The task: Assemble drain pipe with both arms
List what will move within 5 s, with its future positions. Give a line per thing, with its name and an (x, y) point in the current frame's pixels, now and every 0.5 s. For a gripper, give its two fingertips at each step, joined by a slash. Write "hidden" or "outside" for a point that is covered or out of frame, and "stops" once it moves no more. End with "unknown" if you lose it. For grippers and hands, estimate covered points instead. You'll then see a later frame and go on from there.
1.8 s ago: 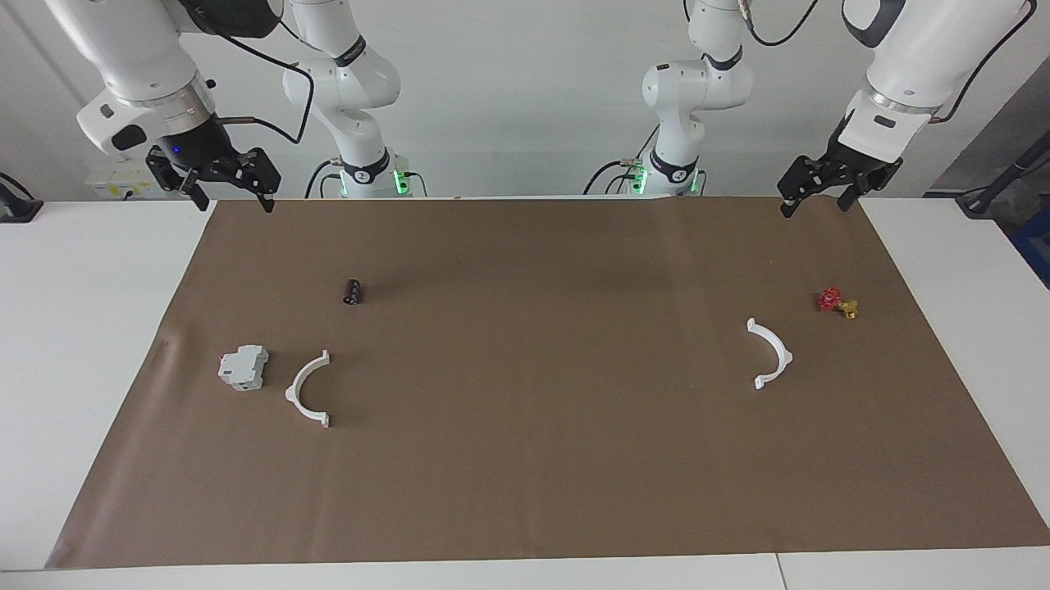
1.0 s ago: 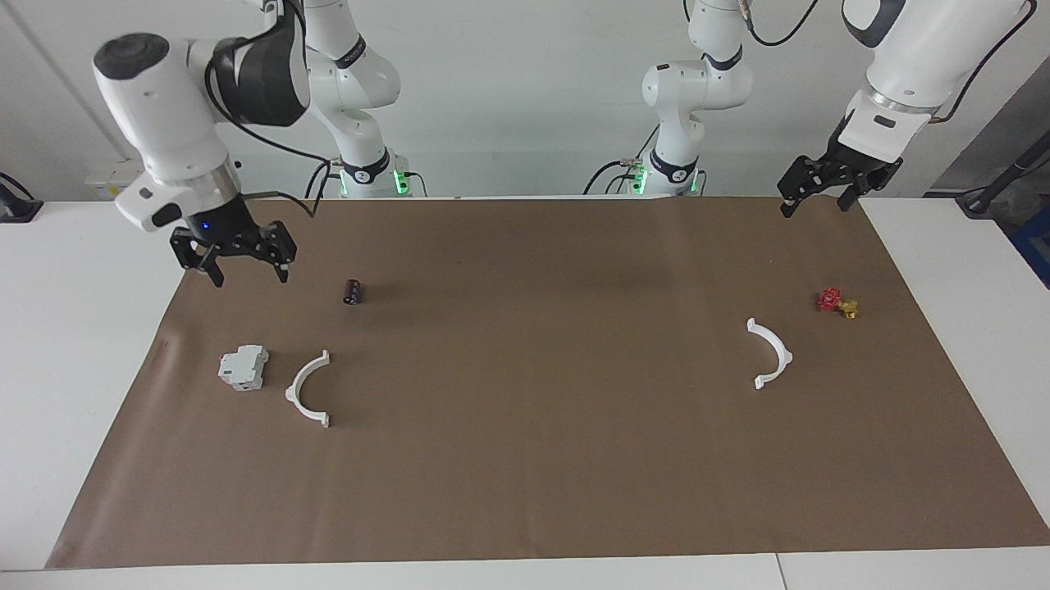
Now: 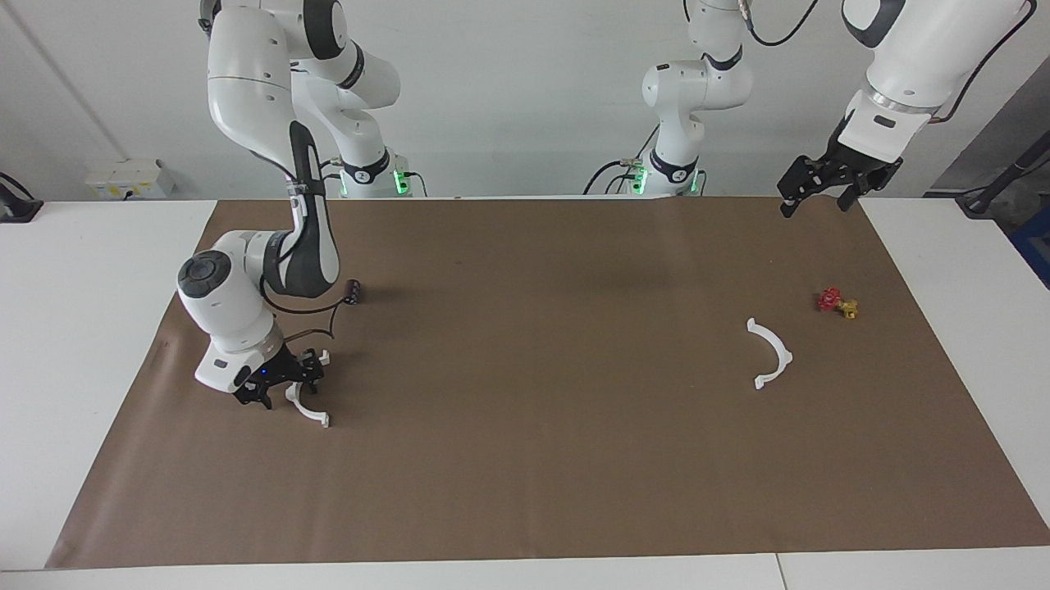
white half-ring pipe clamp: (307, 388) (307, 386) (351, 376) (446, 357) (497, 349) (510, 350) (523, 351) stops
left gripper: (267, 408)/(313, 393) (282, 404)/(301, 397) (329, 394)/(339, 389) (425, 369)/(435, 366) (473, 356)/(490, 354) (480, 354)/(508, 352) (486, 353)/(526, 350) (375, 318)/(432, 321) (253, 272)/(319, 276) (214, 239)/(278, 242) (213, 224)/(277, 226)
right gripper: (786, 216)/(843, 210) (786, 216)/(843, 210) (786, 216)/(843, 210) (786, 216)/(843, 210) (786, 216)/(843, 210) (786, 216)/(843, 210) (786, 216)/(843, 210) (785, 223)/(841, 216) (779, 244)/(830, 234) (772, 296)/(815, 281) (775, 328)/(814, 311)

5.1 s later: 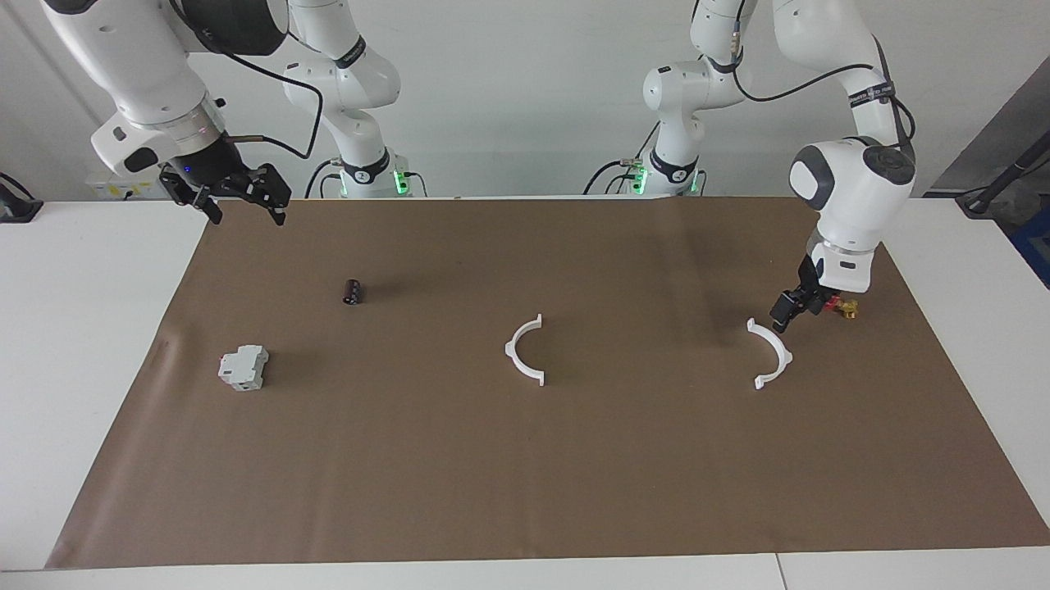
white half-ring pipe clamp: (771, 352) (771, 352) (771, 352) (771, 352) (768, 355) (734, 362) (653, 360) (590, 365) (576, 363) (569, 354) (569, 349)
right gripper: (778, 333)/(815, 315) (765, 345)/(801, 328) (759, 352)/(793, 335) (759, 352)/(791, 337) (768, 350)/(780, 343) (736, 354)/(744, 349) (655, 350)/(663, 345) (591, 356)/(600, 351) (578, 353)/(586, 348) (570, 344)/(579, 341) (571, 339)/(579, 336)

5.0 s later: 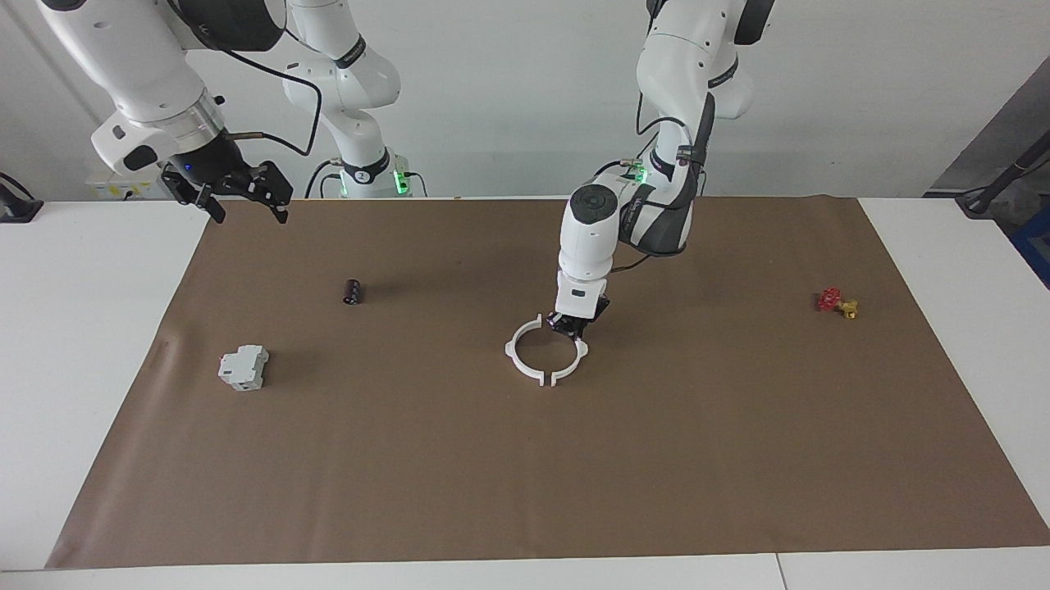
right gripper: (571, 339)/(579, 336) (569, 342)/(578, 339) (569, 344)/(577, 339) (567, 342)/(575, 338) (565, 339)/(573, 336) (563, 338)/(571, 334) (563, 338)/(571, 334) (556, 343)/(584, 330) (566, 341)/(602, 321) (625, 313)/(668, 293) (729, 286)/(779, 270)

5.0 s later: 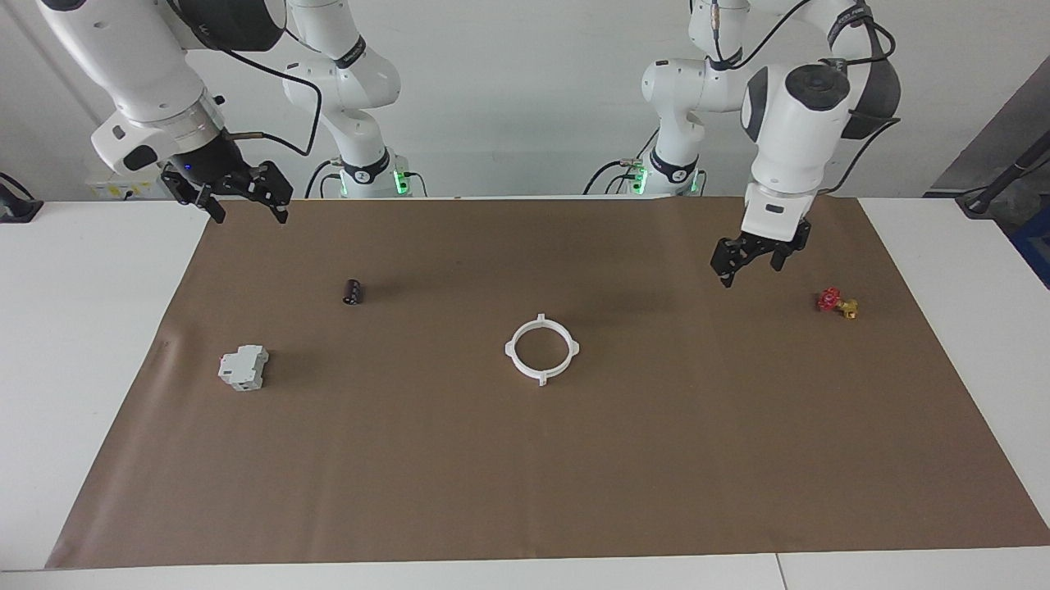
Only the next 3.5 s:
right gripper: (727, 287)/(776, 270) (793, 271)/(848, 262) (806, 260)/(861, 254) (801, 246)/(858, 241) (795, 232)/(855, 228) (790, 225)/(852, 221) stops

